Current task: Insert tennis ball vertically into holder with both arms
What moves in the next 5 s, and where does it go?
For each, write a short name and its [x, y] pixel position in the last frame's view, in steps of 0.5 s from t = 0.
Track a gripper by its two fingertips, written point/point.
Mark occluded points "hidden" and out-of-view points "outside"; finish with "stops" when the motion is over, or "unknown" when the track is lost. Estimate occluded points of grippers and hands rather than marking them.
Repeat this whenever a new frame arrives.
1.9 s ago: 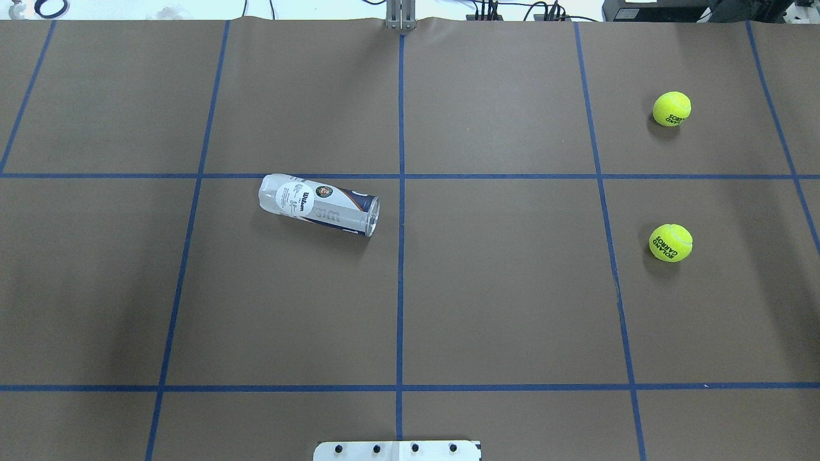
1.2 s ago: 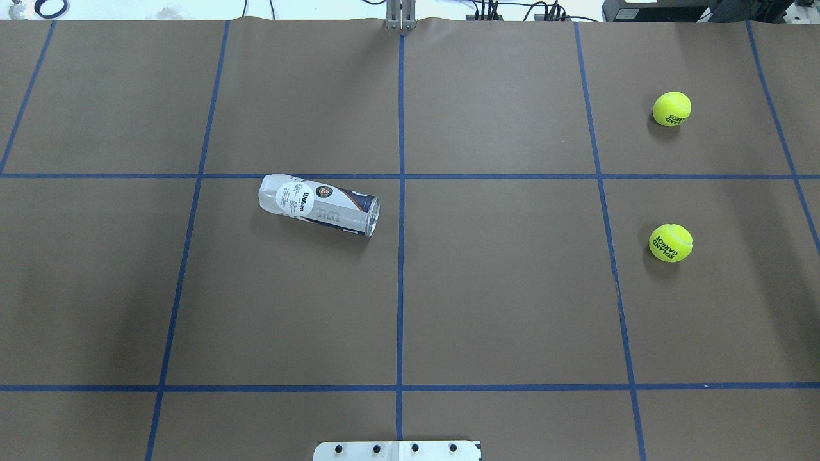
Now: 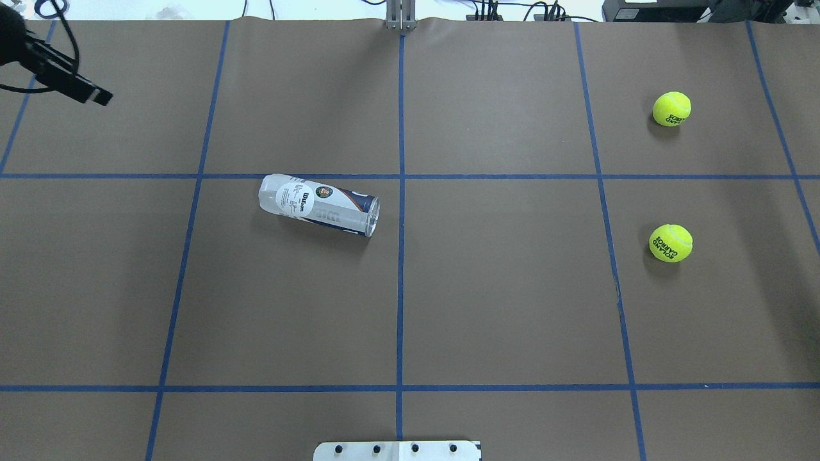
robot's left gripper: [77, 71]/[110, 102] [215, 76]/[231, 121] [291, 90]/[292, 145] [340, 115]/[331, 170] [359, 158]/[347, 210] [363, 186]/[352, 235] [373, 189]/[363, 237] stops

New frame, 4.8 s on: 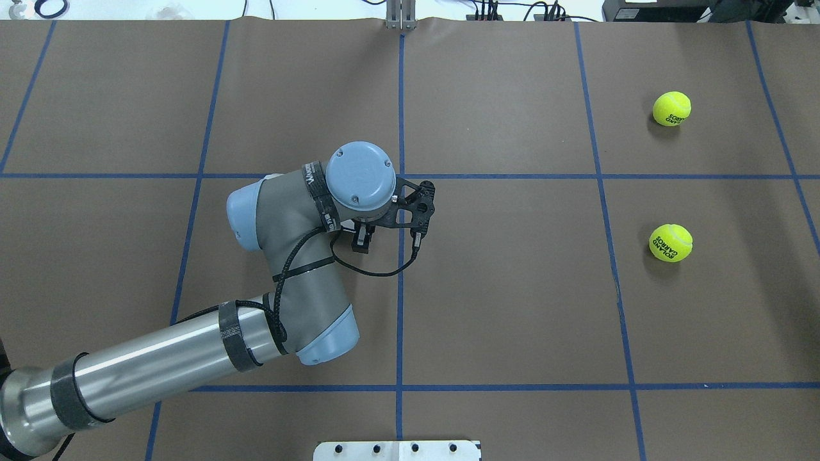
clear tennis ball can: [319, 205] [324, 201] [329, 198] hidden hidden [352, 130] [302, 122] [201, 136] [132, 157] [117, 160] [105, 163]
robot's left gripper: [374, 191]/[365, 236] [374, 192]/[365, 235] [378, 194]/[370, 233] [392, 177]/[387, 215] [415, 113]/[420, 157] [364, 85]/[389, 127] [280, 68]/[312, 100] [163, 91]/[191, 124] [79, 120]/[106, 152] [56, 127]/[84, 156] [59, 131]/[87, 159]

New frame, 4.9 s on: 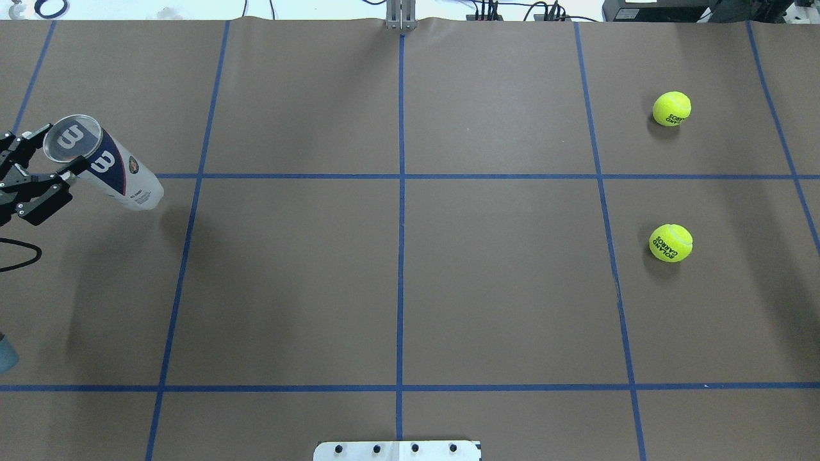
clear tennis ball can: [105, 163] [105, 164] [105, 166] [104, 167] [104, 168] [137, 151] [235, 129] [342, 108] [367, 124] [392, 140] [401, 145]
robot's left gripper: [59, 130]/[86, 159] [60, 134]/[88, 162] [62, 135]/[91, 161] [60, 135]/[90, 162] [60, 137]/[90, 164] [87, 120]/[114, 145] [184, 71]/[212, 95] [318, 67]/[350, 88] [360, 79]/[395, 99] [366, 94]/[402, 114] [363, 101]/[405, 125]

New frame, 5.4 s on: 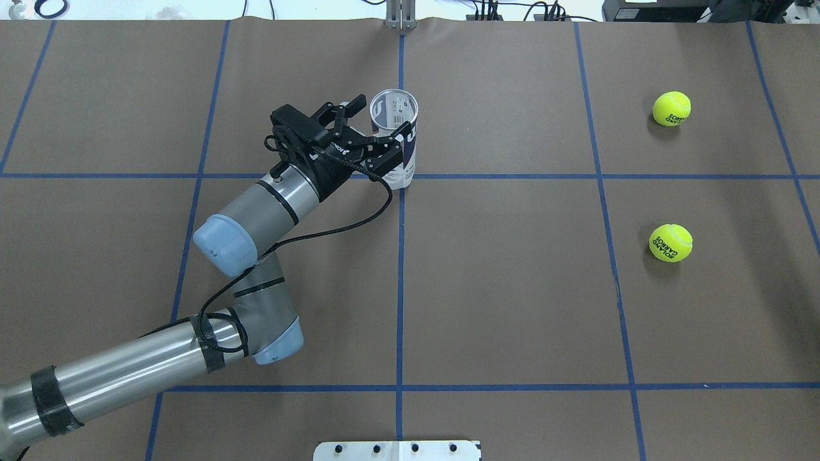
yellow tennis ball: [670, 243] [670, 243] [670, 243] [670, 243] [670, 243] [670, 243] [670, 243] [670, 243] [667, 230] [662, 213] [658, 196]
robot's left gripper: [367, 99]/[408, 124] [366, 83]/[409, 109] [302, 84]/[346, 111] [262, 113]/[304, 140] [259, 121]/[300, 147] [258, 123]/[299, 149] [256, 125]/[296, 150] [252, 127]/[292, 152] [252, 129]/[292, 154] [253, 130]/[294, 155] [266, 140]/[305, 165]
robot's right gripper: outside outside outside [815, 163]/outside [706, 198]/[751, 197] [678, 225]/[721, 221] [663, 245]/[705, 240] [647, 252]/[688, 245] [638, 246]/[676, 239] [641, 238]/[671, 232] [635, 201]/[665, 196]

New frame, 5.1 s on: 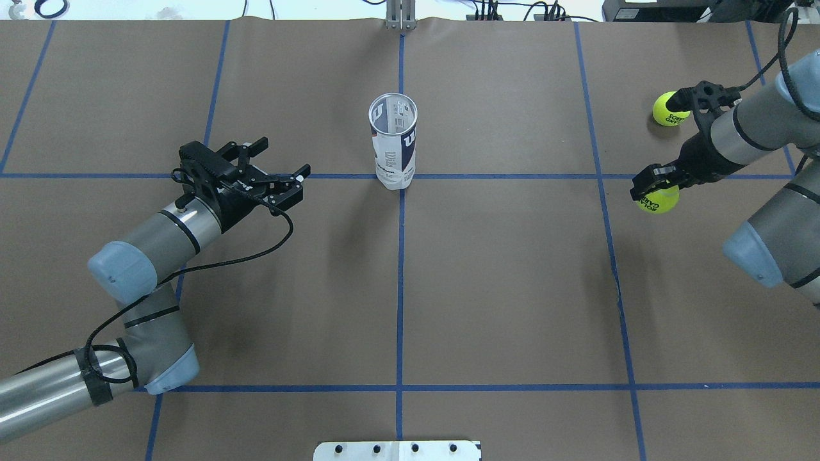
yellow tennis ball: [657, 193] [629, 155] [598, 129] [574, 113] [550, 101] [527, 89] [502, 79] [475, 72] [442, 66] [417, 74] [409, 85]
robot's left gripper: [271, 143]/[310, 168] [324, 161]/[361, 187] [352, 160]/[389, 186] [365, 156]/[403, 182] [366, 153]/[404, 178] [370, 143]/[408, 167] [365, 138]/[404, 162] [377, 139]/[416, 163] [381, 139]/[420, 162] [386, 138]/[420, 158] [387, 135]/[420, 155]
robot's right gripper: [632, 195]/[662, 190] [603, 155]/[634, 153] [572, 129]/[604, 128] [550, 112]/[583, 114] [529, 97]/[563, 100] [503, 83]/[538, 89] [478, 77]/[514, 84] [454, 73]/[491, 79] [416, 58]/[455, 67] [389, 70]/[429, 77] [385, 82]/[424, 87]

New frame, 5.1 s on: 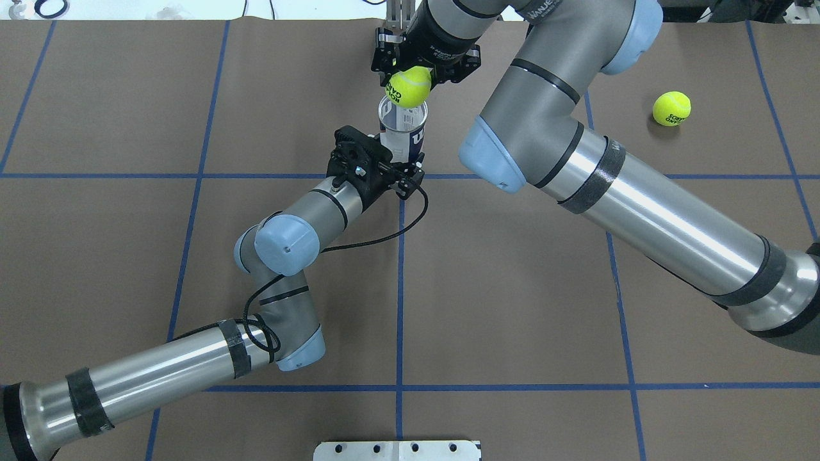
yellow tennis ball: [409, 86] [405, 94] [400, 113] [400, 127] [400, 140] [400, 152] stops
robot's left gripper: [387, 135]/[421, 155] [387, 132]/[420, 152] [387, 132]/[420, 152] [386, 129]/[419, 150] [384, 128]/[420, 149] [384, 127]/[421, 149] [380, 121]/[418, 144] stops
robot's right gripper: [385, 83]/[424, 88] [383, 90]/[421, 94] [378, 89]/[427, 94] [377, 85]/[431, 91] [424, 67]/[477, 70] [530, 42]/[579, 34] [631, 46]/[675, 29] [659, 79]/[698, 61] [652, 110]/[688, 91] [655, 123]/[690, 103] [667, 106]/[692, 93]

